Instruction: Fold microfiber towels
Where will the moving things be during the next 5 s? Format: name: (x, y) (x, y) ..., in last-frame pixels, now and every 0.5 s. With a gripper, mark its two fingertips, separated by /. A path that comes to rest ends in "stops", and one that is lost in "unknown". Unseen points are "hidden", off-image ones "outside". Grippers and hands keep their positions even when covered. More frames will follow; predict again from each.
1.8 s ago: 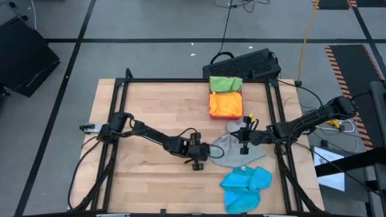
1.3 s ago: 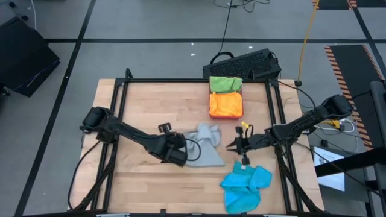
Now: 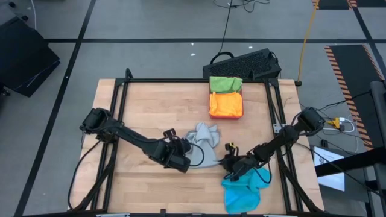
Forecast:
robot's left gripper: (183, 142)/(184, 144) (181, 148)/(183, 156) (195, 142)/(197, 149) (189, 160)/(189, 167) (183, 166)/(182, 174) (181, 162)/(179, 168) (181, 164)/(179, 169) (178, 163)/(176, 172) (177, 160)/(176, 163) (180, 164)/(180, 165) (183, 166)/(182, 170)
robot's right gripper: (218, 161)/(218, 161) (224, 157)/(224, 157) (227, 149)/(227, 149) (229, 145)/(229, 145) (232, 144)/(232, 144) (232, 144)/(232, 144) (232, 145)/(232, 145) (232, 145)/(232, 145) (232, 145)/(232, 145) (228, 142)/(228, 142) (228, 142)/(228, 142)

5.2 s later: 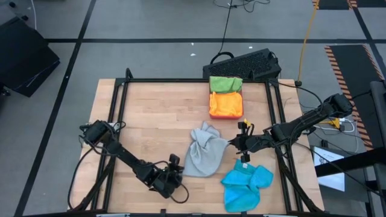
gray microfiber towel: (205, 150) (205, 151) (204, 151) (204, 152) (201, 161) (197, 169) (195, 170) (192, 162) (192, 169) (202, 168) (210, 145)
robot's left gripper: (184, 168)/(183, 172) (183, 172)/(182, 175) (184, 171)/(183, 175) (186, 173)/(185, 174) (178, 156)/(178, 156) (158, 164)/(159, 165) (154, 184)/(154, 184) (152, 177)/(152, 177) (159, 183)/(160, 183) (170, 151)/(170, 151) (171, 125)/(171, 125)
robot's right gripper: (228, 142)/(228, 142) (228, 142)/(228, 142) (228, 142)/(228, 142) (227, 142)/(227, 142) (222, 132)/(222, 132) (225, 133)/(225, 133) (227, 152)/(227, 152) (223, 148)/(223, 148) (225, 155)/(224, 155) (231, 152)/(231, 151) (234, 112)/(234, 111)

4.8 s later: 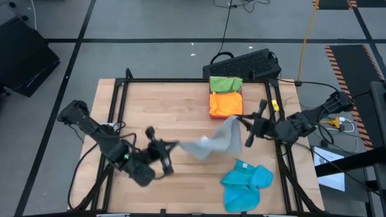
gray microfiber towel: (214, 140) (203, 151) (198, 155) (203, 146) (209, 138) (210, 138) (212, 137) (227, 129) (234, 125) (231, 128) (227, 131)
robot's left gripper: (180, 142)/(180, 143) (175, 168)/(175, 168) (163, 136)/(163, 136) (172, 173)/(172, 173) (162, 140)/(162, 140) (165, 137)/(165, 137) (171, 135)/(171, 135) (177, 142)/(179, 150) (190, 140)/(193, 149) (205, 157)/(207, 165) (211, 140)/(216, 150)
robot's right gripper: (235, 116)/(235, 115) (233, 125)/(233, 125) (230, 125)/(230, 125) (228, 136)/(228, 136) (231, 104)/(231, 103) (244, 97)/(244, 96) (238, 102)/(238, 102) (238, 101)/(238, 101) (240, 99)/(240, 99) (239, 99)/(239, 98) (236, 98)/(236, 98)

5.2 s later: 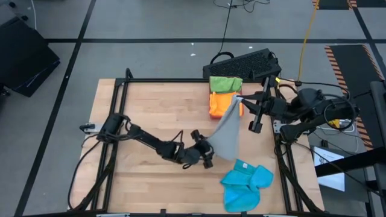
gray microfiber towel: (226, 132) (223, 124) (219, 127) (218, 132) (218, 133) (217, 133) (214, 136) (200, 145) (182, 154) (179, 152) (178, 146)
robot's left gripper: (214, 138)/(218, 148) (216, 141)/(220, 151) (206, 149)/(209, 158) (192, 141)/(196, 149) (200, 146)/(205, 157) (204, 150)/(205, 152) (197, 158)/(197, 158) (177, 165)/(177, 165) (146, 156)/(146, 156) (141, 155)/(141, 155) (150, 139)/(150, 139)
robot's right gripper: (237, 96)/(237, 96) (238, 95)/(238, 95) (232, 101)/(232, 101) (226, 106)/(226, 106) (227, 106)/(227, 106) (227, 106)/(227, 106) (225, 108)/(225, 108) (224, 113)/(224, 113) (210, 135)/(210, 135) (209, 145)/(209, 144) (204, 123)/(204, 123)

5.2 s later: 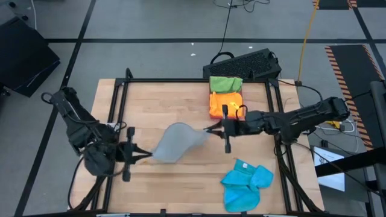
gray microfiber towel: (179, 142) (180, 166) (177, 143) (179, 133) (179, 130) (179, 130) (179, 130) (179, 133) (180, 136) stops
robot's left gripper: (154, 154)/(154, 154) (146, 152)/(146, 152) (144, 120)/(144, 120) (145, 115)/(145, 116) (146, 115)/(150, 121) (162, 137)/(165, 144) (159, 152)/(162, 157) (160, 156)/(160, 156) (164, 167)/(165, 172) (156, 166)/(160, 174) (157, 170)/(161, 177)
robot's right gripper: (204, 129)/(204, 129) (214, 148)/(214, 148) (200, 119)/(200, 119) (198, 110)/(198, 110) (198, 109)/(198, 108) (199, 105)/(199, 104) (199, 105)/(199, 104) (199, 105)/(199, 105) (199, 108)/(199, 108) stops

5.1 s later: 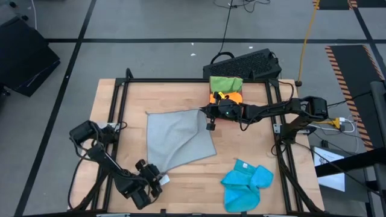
robot's left gripper: (156, 169)/(160, 176) (150, 166)/(151, 168) (146, 176)/(152, 183) (149, 171)/(153, 175) (135, 150)/(140, 154) (143, 157)/(148, 161) (136, 154)/(144, 161) (138, 149)/(141, 152) (139, 157)/(139, 157) (138, 166)/(141, 173) (143, 164)/(149, 171)
robot's right gripper: (199, 108)/(199, 108) (200, 109)/(200, 109) (200, 110)/(200, 109) (199, 109)/(199, 109) (199, 111)/(200, 111) (200, 112)/(200, 112) (201, 112)/(201, 112) (201, 112)/(201, 112) (202, 116)/(202, 116) stops

